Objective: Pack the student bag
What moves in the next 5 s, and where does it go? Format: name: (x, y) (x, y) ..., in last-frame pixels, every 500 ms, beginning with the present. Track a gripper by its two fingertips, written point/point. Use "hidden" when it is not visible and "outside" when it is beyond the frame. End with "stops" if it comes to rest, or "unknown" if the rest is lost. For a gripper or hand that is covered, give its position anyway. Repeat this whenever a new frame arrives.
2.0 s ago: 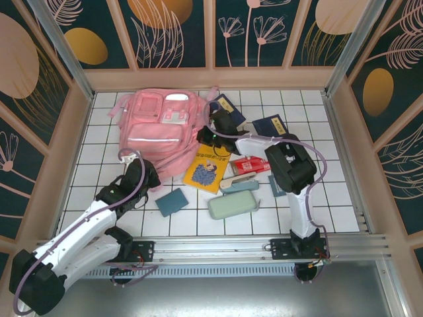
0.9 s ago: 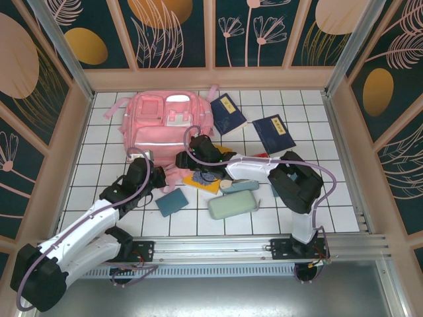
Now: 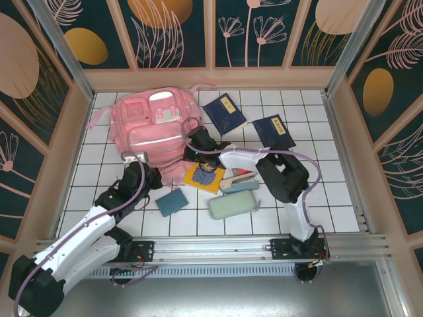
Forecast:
pink backpack: (157, 131) (167, 124) stops
yellow picture book: (206, 168) (223, 166) (223, 166) (223, 166) (223, 166) (223, 166) (223, 165) stops
red packet: (251, 165) (266, 167) stops
beige and blue stapler: (239, 184) (251, 188) stops
robot's left gripper: (157, 171)/(157, 171) (157, 171)/(158, 170) (175, 166)/(183, 165) (180, 158)/(189, 158) (186, 158)/(186, 158) (166, 159)/(167, 159) (165, 161)/(165, 161) (175, 161)/(175, 161) (177, 162)/(178, 162) (176, 164)/(176, 164) (175, 167)/(175, 167)
robot's right gripper: (188, 152)/(188, 152) (211, 132)/(211, 132) (205, 136)/(205, 136) (204, 137)/(204, 137) (204, 137)/(204, 137) (207, 132)/(207, 132) (199, 128)/(210, 129) (190, 154)/(201, 156) (177, 148)/(187, 151) (175, 150)/(184, 156) (174, 151)/(182, 158)

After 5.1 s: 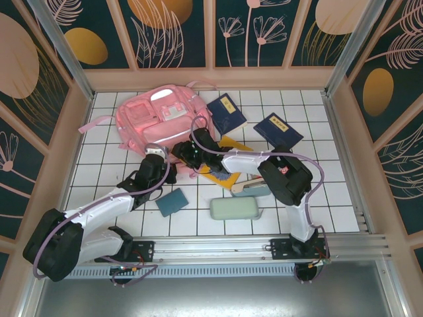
yellow picture book: (225, 163) (225, 163) (225, 163) (225, 163) (225, 163) (225, 163) (225, 163) (225, 162) (225, 162) (225, 159) (221, 153)
robot's left gripper: (174, 166)/(174, 166) (169, 166)/(170, 166) (152, 156)/(152, 156) (138, 152)/(139, 152) (126, 152)/(127, 152) (119, 154)/(132, 146) (162, 152)/(175, 148) (199, 154)/(211, 153) (206, 162)/(213, 162) (206, 161)/(213, 161) (203, 159)/(211, 159)
robot's right gripper: (174, 152)/(180, 157) (178, 154)/(178, 154) (188, 136)/(188, 136) (193, 138)/(193, 138) (201, 129)/(201, 129) (195, 134)/(202, 136) (225, 139)/(236, 141) (239, 152)/(249, 156) (237, 159)/(246, 164) (234, 160)/(244, 165) (231, 144)/(241, 148)

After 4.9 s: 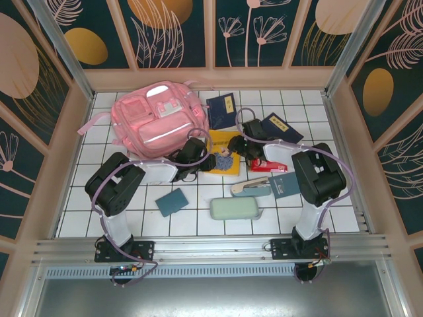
yellow picture book: (221, 153) (222, 153) (222, 151) (221, 146) (222, 145) (223, 144) (224, 143) (227, 139) (229, 135) (228, 134) (212, 133)
robot's left gripper: (205, 160)/(212, 160) (202, 161)/(209, 161) (206, 161)/(209, 161) (207, 160)/(210, 160) (207, 160)/(210, 160) (208, 160)/(211, 160) (202, 154)/(212, 154) (188, 138)/(198, 141) (177, 146)/(187, 149) (183, 142)/(183, 142) (184, 111)/(185, 111)
robot's right gripper: (232, 146)/(241, 150) (233, 146)/(243, 150) (230, 149)/(240, 153) (218, 146)/(225, 149) (217, 146)/(225, 149) (223, 145)/(229, 147) (229, 145)/(231, 146) (233, 138)/(235, 139) (233, 138)/(235, 139) (232, 138)/(234, 139) (214, 135)/(216, 136)

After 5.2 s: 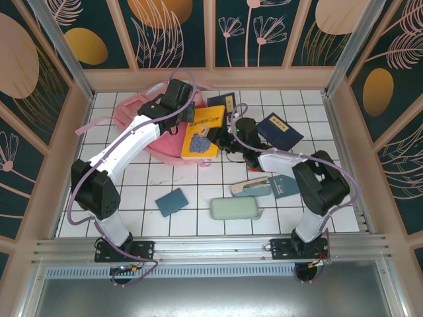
pink backpack: (163, 124) (168, 126) (172, 127) (172, 128) (169, 130) (165, 130) stops
yellow picture book: (203, 133) (189, 121) (187, 116) hidden (178, 114) hidden hidden hidden hidden hidden hidden
robot's left gripper: (184, 109)/(184, 109) (188, 100)/(188, 100) (189, 100)/(190, 100) (188, 99)/(189, 99) (180, 106)/(180, 106) (169, 118)/(174, 118) (190, 101)/(199, 101) (213, 105)/(220, 103) (209, 111)/(216, 108) (199, 111)/(206, 108) (200, 111)/(207, 109)
robot's right gripper: (206, 133)/(207, 135) (189, 118)/(190, 120) (180, 108)/(181, 110) (172, 106)/(180, 119) (190, 116)/(201, 127) (223, 113)/(236, 124) (241, 114)/(251, 121) (239, 114)/(246, 118) (236, 114)/(245, 118) (233, 111)/(241, 115) (236, 118)/(236, 118)

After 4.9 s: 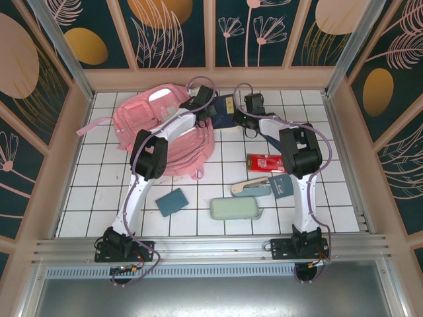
navy book with yellow label: (223, 112) (234, 118) (238, 117) (239, 116) (237, 116) (235, 112) (234, 109) (233, 108) (234, 113) (235, 118) (238, 119)
robot's left gripper: (200, 111)/(206, 109) (204, 113)/(210, 110) (216, 116)/(225, 113) (218, 123)/(226, 121) (220, 124)/(228, 121) (235, 126)/(237, 125) (233, 121)/(234, 121) (231, 127)/(232, 127) (227, 131)/(228, 131) (210, 126)/(219, 127) (186, 138)/(196, 141)
robot's right gripper: (235, 117)/(237, 118) (248, 124)/(248, 124) (249, 121)/(255, 124) (248, 119)/(254, 121) (245, 119)/(250, 121) (242, 119)/(248, 122) (243, 115)/(251, 121) (241, 111)/(246, 116) (240, 114)/(240, 114) (243, 118)/(243, 118) (247, 121)/(248, 121)

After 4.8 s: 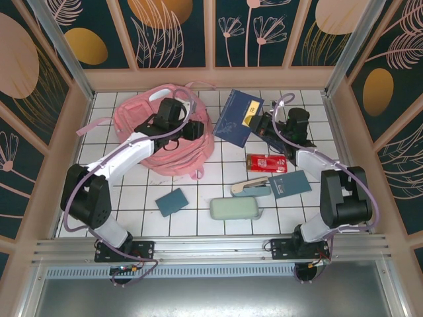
navy book with yellow label: (238, 118) (239, 121) (239, 122) (232, 125) (216, 135) (195, 124) hidden hidden hidden hidden hidden
robot's left gripper: (191, 126)/(201, 128) (183, 149)/(193, 153) (185, 156)/(192, 159) (186, 148)/(186, 148) (182, 121)/(183, 121) (186, 117)/(186, 117) stops
robot's right gripper: (246, 119)/(247, 120) (248, 122)/(248, 123) (247, 123)/(248, 123) (242, 125)/(243, 125) (226, 136)/(227, 137) (201, 124)/(202, 125) (185, 114)/(185, 116) (184, 114)/(189, 124) (182, 119)/(183, 120) (176, 126)/(177, 127) (188, 121)/(192, 124)

